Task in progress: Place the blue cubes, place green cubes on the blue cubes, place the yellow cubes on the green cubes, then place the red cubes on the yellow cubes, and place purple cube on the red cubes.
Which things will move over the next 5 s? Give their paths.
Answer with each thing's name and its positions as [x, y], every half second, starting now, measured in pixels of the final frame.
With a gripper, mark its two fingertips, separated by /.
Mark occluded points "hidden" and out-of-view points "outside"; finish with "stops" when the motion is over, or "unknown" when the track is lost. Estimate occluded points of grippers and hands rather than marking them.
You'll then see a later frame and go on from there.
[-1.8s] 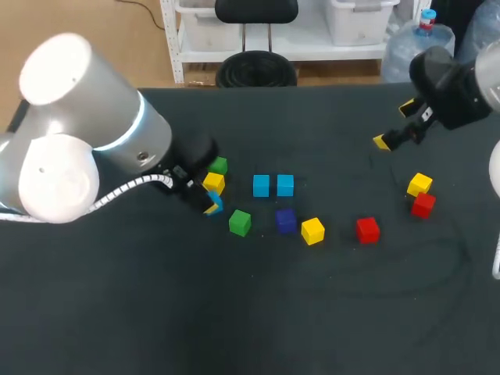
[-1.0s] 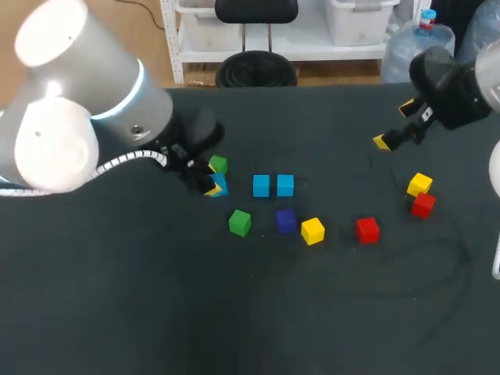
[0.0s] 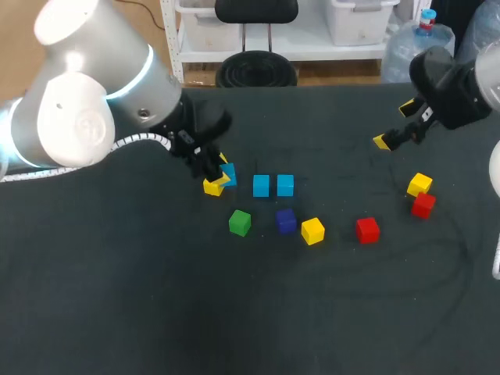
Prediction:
blue cube: [227, 175] [234, 177] [236, 180] [237, 183] stops
robot's left gripper: [223, 168]/[224, 180] [231, 169]/[232, 180] [233, 173]/[234, 184] [234, 176]/[235, 188] [233, 178]/[234, 189] [234, 179]/[234, 191] [235, 179]/[235, 190] [236, 179]/[236, 190] [236, 179]/[236, 190] [236, 178]/[235, 191] [235, 168]/[235, 200]

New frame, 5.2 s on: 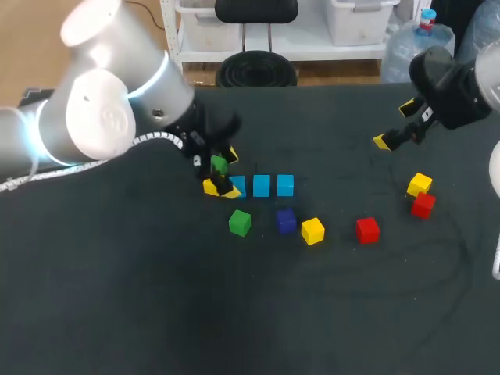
robot's left gripper: [234, 162]/[236, 194] [232, 154]/[235, 188] [221, 146]/[228, 181] [217, 136]/[227, 172] [214, 142]/[224, 180] [215, 155]/[222, 198] [201, 138]/[222, 169] [200, 135]/[229, 160] [198, 131]/[231, 151] [201, 134]/[237, 150] [196, 139]/[231, 154]

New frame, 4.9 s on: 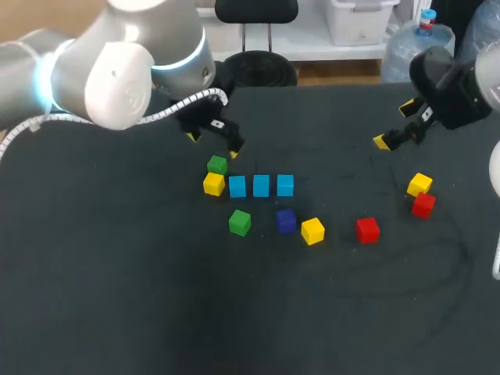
green cube: [217, 166] [217, 166] [217, 166] [217, 166] [220, 161] [223, 155] [225, 150] [223, 151] [221, 152] [232, 161] [238, 166]
robot's left gripper: [197, 138]/[232, 153] [198, 146]/[230, 160] [199, 154]/[224, 165] [201, 157]/[226, 168] [205, 161]/[223, 169] [208, 160]/[220, 165] [219, 143]/[228, 150] [216, 141]/[219, 151] [219, 143]/[221, 155] [230, 153]/[231, 165] [237, 159]/[238, 171]

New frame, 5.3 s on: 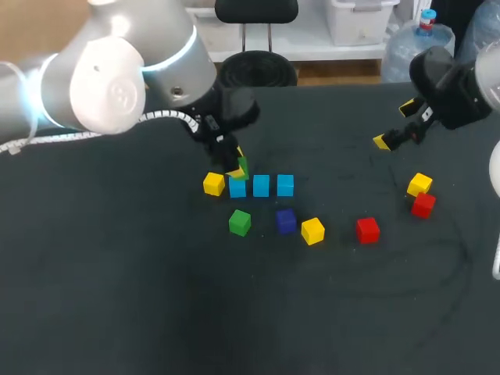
green cube: [240, 169] [243, 170] [246, 171] [248, 172] stops
robot's left gripper: [238, 161]/[239, 173] [242, 162]/[242, 174] [245, 162]/[245, 174] [249, 164]/[249, 175] stops

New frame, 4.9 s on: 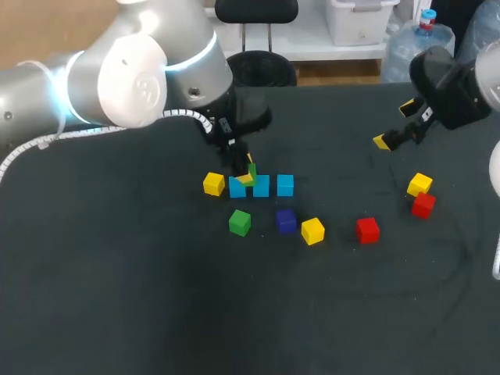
robot's left gripper: [248, 167]/[248, 178] [249, 166]/[248, 179] [249, 162]/[249, 179] [251, 143]/[252, 166] [245, 141]/[247, 160] [237, 149]/[241, 173] [218, 154]/[226, 184] [196, 150]/[210, 191] [176, 152]/[200, 185] [160, 149]/[183, 184] [154, 150]/[178, 184]

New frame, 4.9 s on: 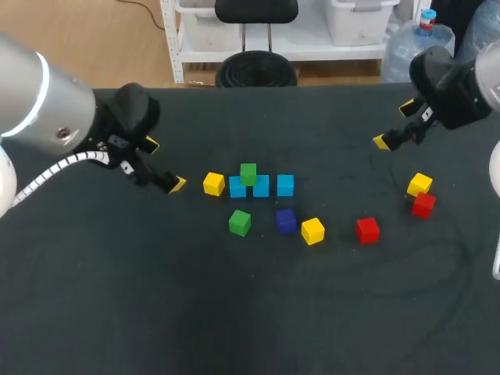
robot's right gripper: [380, 142]/[403, 113] [365, 157]/[385, 122] [353, 188]/[368, 148] [334, 223]/[346, 179] [300, 229]/[316, 187] [274, 236]/[290, 194] [248, 232]/[267, 192] [239, 236]/[259, 198] [238, 234]/[259, 198] [237, 239]/[257, 203] [235, 240]/[255, 206]

